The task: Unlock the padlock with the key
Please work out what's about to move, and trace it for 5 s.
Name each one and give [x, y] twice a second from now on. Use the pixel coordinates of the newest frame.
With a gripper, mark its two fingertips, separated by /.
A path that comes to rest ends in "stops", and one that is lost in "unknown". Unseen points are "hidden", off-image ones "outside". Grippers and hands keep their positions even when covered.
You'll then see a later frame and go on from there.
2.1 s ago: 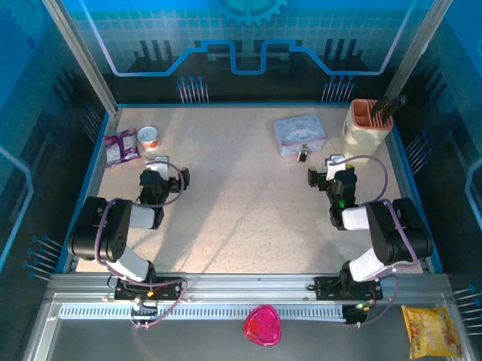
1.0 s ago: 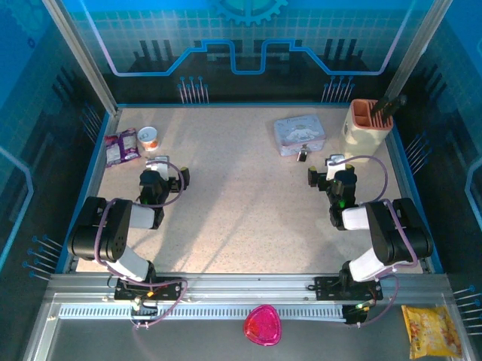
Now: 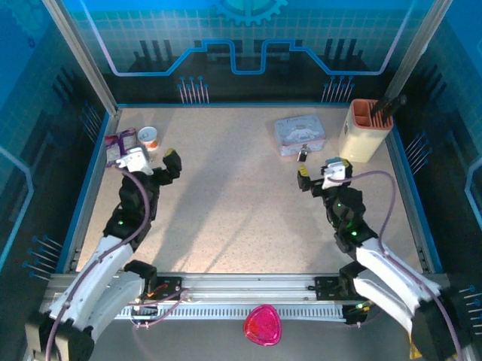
robot's left gripper: [143, 158]/[171, 151] [152, 170]/[178, 161] [146, 158]/[169, 144] [145, 160]/[159, 150] [147, 163]/[155, 157] [149, 160]/[155, 156] [150, 159]/[154, 155] [147, 162]/[152, 158] [146, 164]/[153, 159] [149, 162]/[150, 160] [162, 172]/[162, 172]
robot's right gripper: [304, 165]/[334, 159] [318, 180]/[344, 179] [313, 184]/[339, 182] [314, 184]/[339, 183] [316, 183]/[341, 183] [317, 183]/[342, 182] [317, 183]/[342, 182] [317, 183]/[342, 182] [317, 183]/[342, 182] [317, 183]/[342, 182] [312, 185]/[337, 183]

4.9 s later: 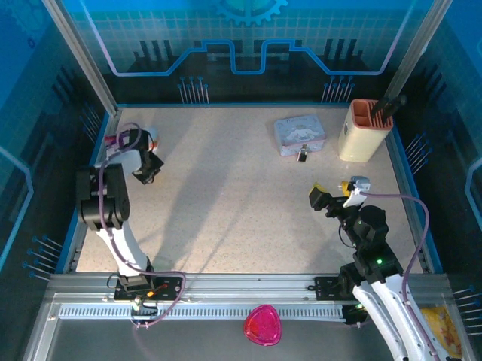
small metal key: hidden [202, 165] [260, 188] [264, 191] [268, 195] [270, 197] stops
robot's left gripper: [154, 172]/[154, 172] [200, 165]/[200, 165] [257, 185]/[257, 185] [270, 189]/[270, 189] [269, 195]/[269, 195] [267, 198]/[267, 198] [267, 199]/[267, 199] stops
robot's right gripper: [316, 183]/[341, 182] [301, 186]/[320, 187] [267, 202]/[278, 205] [279, 192]/[291, 190] [274, 205]/[283, 197] [270, 206]/[276, 199] [269, 204]/[272, 200] [271, 201]/[271, 200] [270, 202]/[271, 200] [272, 202]/[272, 201] [273, 213]/[275, 211]

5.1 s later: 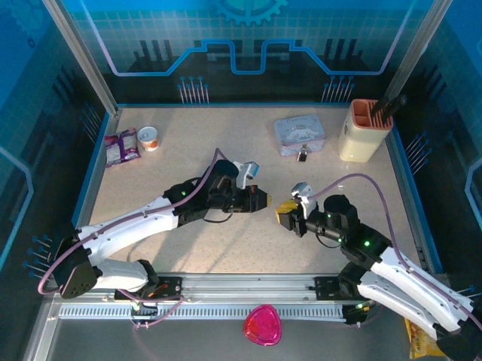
small metal key: [272, 201] [272, 203] [272, 203] [272, 203] [274, 201] [276, 199] [279, 197] [277, 195] [275, 192] [272, 191] [255, 193]
robot's left gripper: [269, 201]/[270, 201] [269, 204]/[269, 204] [269, 205]/[269, 205] [270, 205]/[270, 205] [269, 205]/[270, 205] [259, 183]/[272, 184] [247, 197]/[256, 197] [264, 191]/[269, 191] [269, 191]/[271, 191] [267, 191]/[267, 191] [244, 189]/[245, 189]
robot's right gripper: [276, 210]/[281, 206] [272, 211]/[278, 203] [269, 213]/[274, 204] [270, 208]/[273, 204] [271, 204]/[271, 204] [270, 210]/[271, 210] [283, 195]/[283, 195] [278, 190]/[278, 190] [276, 191]/[276, 191] [272, 194]/[277, 192] [269, 201]/[282, 190]

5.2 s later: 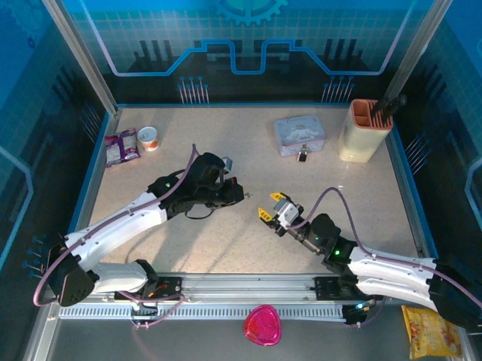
small metal key: [247, 195] [249, 199] [249, 200] [249, 201] [261, 197] [285, 188] [313, 190] [339, 195] [351, 200] [347, 202] [342, 204]
robot's left gripper: [243, 195]/[243, 195] [246, 200]/[246, 200] [247, 201]/[247, 201] [247, 200]/[247, 200] [246, 200]/[251, 198] [234, 186]/[247, 185] [271, 180]/[284, 180] [297, 163]/[313, 164] [295, 164]/[309, 164] [294, 158]/[308, 155] [295, 157]/[303, 154]
robot's right gripper: [261, 207]/[271, 195] [251, 208]/[256, 200] [250, 203]/[254, 198] [252, 200]/[254, 197] [253, 199]/[254, 198] [286, 189]/[287, 188] [313, 196]/[313, 195] [339, 200]/[340, 200] [347, 205]/[347, 205] [340, 209]/[340, 209] [339, 209]/[339, 208]

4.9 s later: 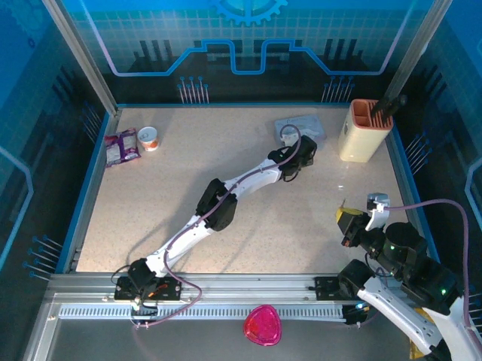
small metal key: [343, 204] [341, 204] [323, 205] [305, 206] [296, 212] [287, 220] [274, 226] [263, 226] [261, 224] [261, 220] [261, 217]
light blue tin box: [300, 135] [297, 135] [275, 148] [252, 161] [252, 167] [253, 174] [254, 178] stops
robot's left gripper: [295, 157]/[305, 155] [290, 159]/[296, 157] [270, 160]/[273, 159] [244, 179]/[246, 178] [252, 199]/[255, 198] [255, 206]/[264, 203] [253, 202]/[264, 200] [257, 216]/[265, 217] [263, 216]/[265, 217] [262, 213]/[262, 213] [260, 210]/[260, 210]
robot's right gripper: [339, 209]/[339, 208] [337, 208]/[337, 208] [329, 206]/[329, 206] [306, 210]/[306, 210] [292, 217]/[293, 217] [289, 223]/[290, 223] [273, 232]/[273, 231] [264, 227]/[264, 227] [262, 227]/[262, 226] [263, 223]/[264, 223] [264, 220]/[265, 219]

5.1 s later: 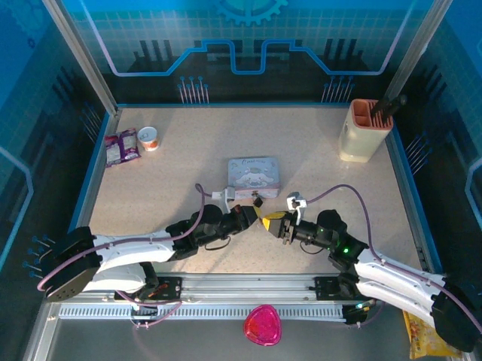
small metal key: [261, 217] [260, 215] [260, 213] [261, 210] [262, 209] [262, 208] [262, 207] [263, 206] [269, 206] [276, 209] [282, 212]
robot's left gripper: [259, 211]/[260, 211] [258, 211]/[258, 211] [262, 203]/[262, 203] [263, 202]/[263, 202] [261, 198]/[261, 198] [264, 200]/[264, 200] [262, 199]/[262, 199] [261, 198]/[261, 198] [245, 200]/[256, 198] [239, 212]/[255, 211] [247, 208]/[262, 208]
robot's right gripper: [264, 219]/[266, 217] [263, 218]/[266, 215] [262, 216]/[265, 214] [264, 211]/[265, 210] [265, 210]/[267, 210] [264, 209]/[265, 209] [265, 209]/[266, 209] [264, 209]/[264, 209] [276, 206]/[276, 206] [283, 215]/[284, 215] [285, 214]/[285, 214]

